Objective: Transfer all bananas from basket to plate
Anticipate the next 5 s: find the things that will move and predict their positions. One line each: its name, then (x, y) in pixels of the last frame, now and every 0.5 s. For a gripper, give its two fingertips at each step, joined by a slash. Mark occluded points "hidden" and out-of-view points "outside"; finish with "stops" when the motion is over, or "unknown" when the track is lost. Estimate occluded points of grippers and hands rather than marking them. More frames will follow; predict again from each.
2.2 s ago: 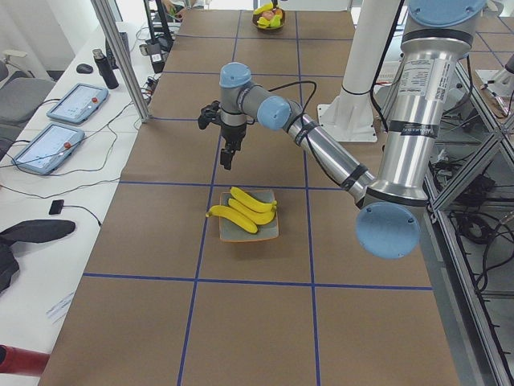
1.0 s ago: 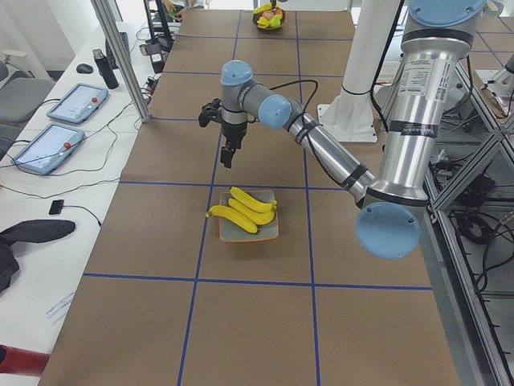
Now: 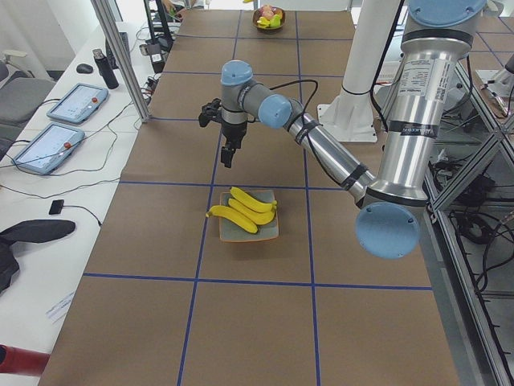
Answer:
yellow banana: (248, 1) hidden hidden hidden (229, 23) (239, 33) (247, 41) (252, 42) stops
robot's left gripper: (228, 167)/(237, 149) (226, 161)/(233, 143) (225, 131)/(228, 113) (233, 107)/(232, 87) (229, 88)/(225, 68) (226, 77)/(220, 56) (229, 70)/(223, 49) (230, 66)/(224, 45) (234, 63)/(227, 42) (236, 59)/(229, 38) (238, 55)/(230, 33)
robot's right gripper: outside outside outside (238, 10)/(238, 8) (239, 28)/(240, 27) (245, 40)/(245, 40) (246, 38)/(246, 39) (250, 40)/(251, 42) (255, 40)/(255, 42) (254, 38)/(253, 41) (252, 41)/(251, 44)

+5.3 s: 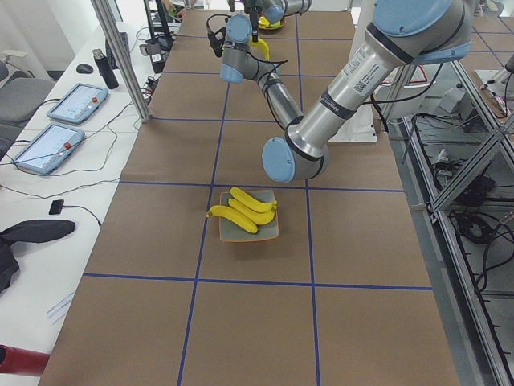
yellow banana: (254, 45) (254, 45) (255, 44) (255, 44) (256, 44) (256, 43) (257, 43) (257, 43) (254, 51) (246, 78) (242, 115)
robot's left gripper: (239, 51)/(231, 29) (239, 52)/(231, 30) (239, 50)/(232, 31) (242, 53)/(236, 35) (244, 53)/(237, 35) (244, 51)/(238, 34) (244, 48)/(239, 32) (243, 45)/(240, 35) (243, 47)/(240, 38) (235, 71)/(232, 61) (233, 117)/(231, 107)
robot's right gripper: (254, 42)/(254, 46) (255, 40)/(255, 45) (256, 42)/(256, 47) (257, 41)/(257, 46) (257, 40)/(257, 46) (257, 40)/(257, 45) (258, 40)/(258, 45) (258, 39)/(258, 45) (257, 33)/(257, 44) (250, 31)/(251, 41) (242, 28)/(245, 36)

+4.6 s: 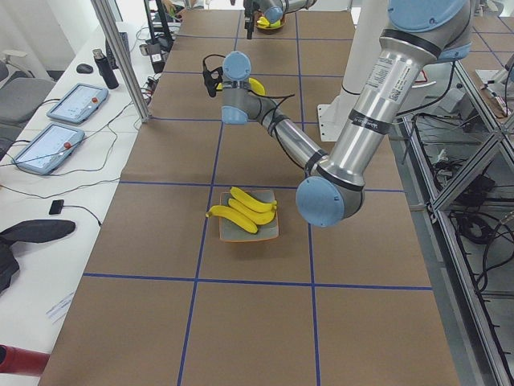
yellow banana: (243, 85) (241, 126) (235, 165) (237, 193) (243, 211) (246, 219) (245, 224) (244, 227) (242, 231) stops
robot's left gripper: (234, 82)/(231, 72) (232, 129)/(230, 119) (222, 174)/(222, 165) (224, 207)/(224, 199) (233, 221)/(231, 213) (238, 226)/(235, 220) (237, 230)/(235, 223) (236, 231)/(234, 224) (236, 232)/(234, 224) (235, 230)/(233, 219) (238, 212)/(235, 199)
robot's right gripper: (248, 30)/(249, 40) (240, 27)/(243, 34) (235, 25)/(237, 28) (235, 22)/(237, 24) stops

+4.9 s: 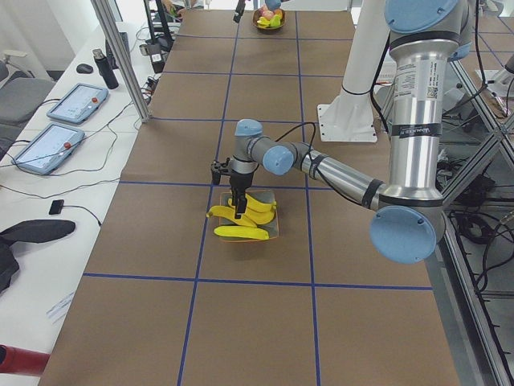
robot's left gripper: (237, 216)/(235, 203) (237, 193)/(237, 179) (221, 196)/(228, 177) (207, 226)/(217, 203) (204, 258)/(214, 232) (210, 268)/(218, 239) (214, 263)/(220, 235) stops
robot's right gripper: (235, 21)/(237, 23) (238, 18)/(239, 19) (239, 13)/(241, 11) (243, 5)/(243, 1) (247, 2)/outside outside outside stops

